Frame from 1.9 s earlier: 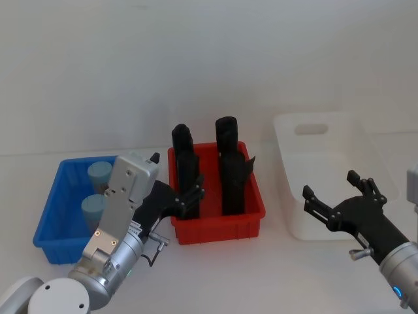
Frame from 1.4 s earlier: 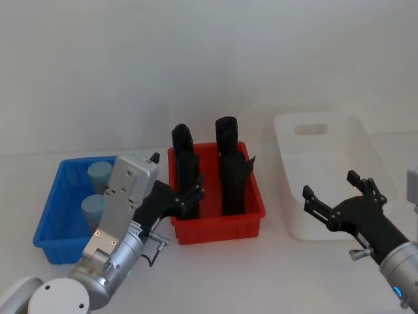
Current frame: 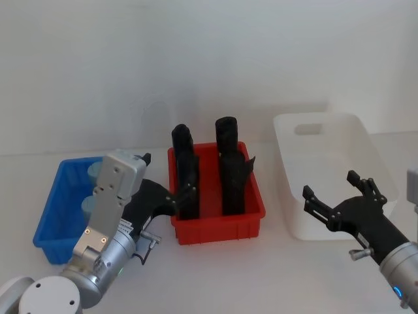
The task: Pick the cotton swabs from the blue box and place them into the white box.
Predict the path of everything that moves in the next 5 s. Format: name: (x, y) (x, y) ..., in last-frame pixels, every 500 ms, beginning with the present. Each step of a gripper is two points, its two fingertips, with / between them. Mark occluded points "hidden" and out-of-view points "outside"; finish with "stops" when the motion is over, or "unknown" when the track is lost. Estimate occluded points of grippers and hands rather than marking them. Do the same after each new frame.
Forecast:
cotton swab jar with blue lid: (97, 216) (97, 216) (97, 216) (97, 216) (97, 216) (97, 216) (98, 212) (103, 201) (124, 176) (159, 159) (187, 157)
robot's left gripper: (147, 159)/(189, 177) (123, 165)/(164, 179) (99, 173)/(138, 183) (81, 186)/(119, 194) (71, 196)/(108, 202) (75, 199)/(109, 205) (85, 201)/(108, 205) (87, 185)/(111, 190) (111, 153)/(135, 162) (151, 136)/(174, 149) (182, 131)/(203, 146)

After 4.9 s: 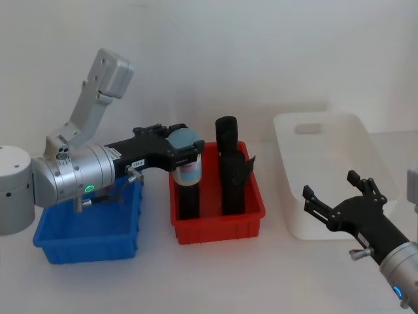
cotton swab jar with blue lid: (185, 157) (194, 157) (201, 156) (202, 156) (202, 156) (202, 156) (202, 156) (201, 156) (204, 155) (207, 154) (253, 139)
robot's left gripper: (178, 132)/(199, 147) (191, 130)/(211, 146) (194, 130)/(215, 145) (196, 130)/(216, 145) (196, 130)/(216, 145) (196, 130)/(216, 145) (196, 130)/(216, 145) (196, 130)/(216, 145) (191, 127)/(220, 149) stops
robot's right gripper: (306, 190)/(348, 174) (300, 191)/(342, 175) (268, 197)/(306, 172) (234, 190)/(270, 162) (216, 183)/(250, 154) (200, 177)/(233, 148) (187, 179)/(218, 151) (184, 176)/(204, 157) (181, 176)/(201, 158) (189, 173)/(209, 155) (232, 156)/(254, 141)

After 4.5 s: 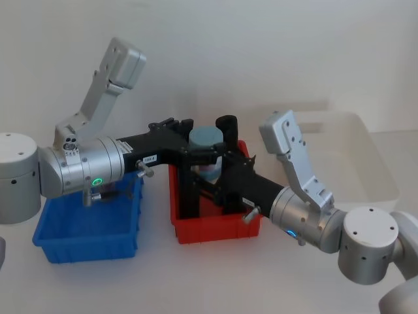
cotton swab jar with blue lid: (207, 154) (253, 139) (301, 132) (329, 133) (323, 140) (308, 199) stops
robot's left gripper: (190, 126)/(221, 150) (190, 126)/(221, 150) (190, 126)/(221, 150) (190, 126)/(221, 150) (190, 126)/(221, 150) (190, 126)/(221, 150) (190, 126)/(221, 150) (190, 126)/(221, 150) (190, 127)/(220, 150) (183, 135)/(216, 159) (174, 144)/(211, 167)
robot's right gripper: (189, 173)/(209, 155) (232, 156)/(254, 141) (287, 143)/(311, 132) (315, 145)/(338, 137) (304, 155)/(326, 147) (296, 164)/(323, 154) (292, 160)/(325, 146) (298, 147)/(332, 133) (300, 143)/(335, 129) (302, 154)/(338, 140) (304, 168)/(342, 153)

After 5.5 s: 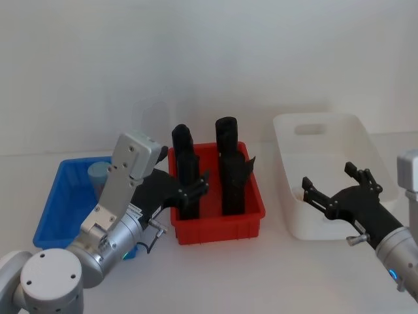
black roll of garbage bags: (233, 186) (233, 186) (233, 186) (233, 186) (233, 186) (233, 186) (233, 186) (233, 186) (232, 185) (232, 185) (235, 176)
robot's left gripper: (165, 153)/(204, 174) (157, 159)/(199, 179) stops
robot's right gripper: (305, 181)/(346, 166) (306, 189)/(348, 174) (306, 190)/(348, 174) (306, 190)/(348, 175) (304, 189)/(346, 174) (289, 187)/(329, 170) (262, 177)/(297, 159) (234, 173)/(266, 154) (217, 177)/(246, 158) (214, 175)/(231, 163) (219, 166)/(234, 157)

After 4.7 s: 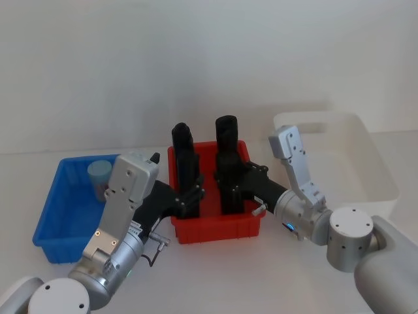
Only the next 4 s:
black roll of garbage bags: (231, 185) (237, 170) (251, 139) (278, 123) (303, 124) (324, 152) (345, 179) (350, 184) (338, 183)
robot's right gripper: (215, 173)/(230, 163) (222, 158)/(238, 149) (238, 123)/(255, 114) (260, 101)/(280, 92) (297, 94)/(318, 87) (330, 95)/(351, 89) (339, 100)/(369, 92) (338, 104)/(382, 93) (339, 104)/(383, 93)

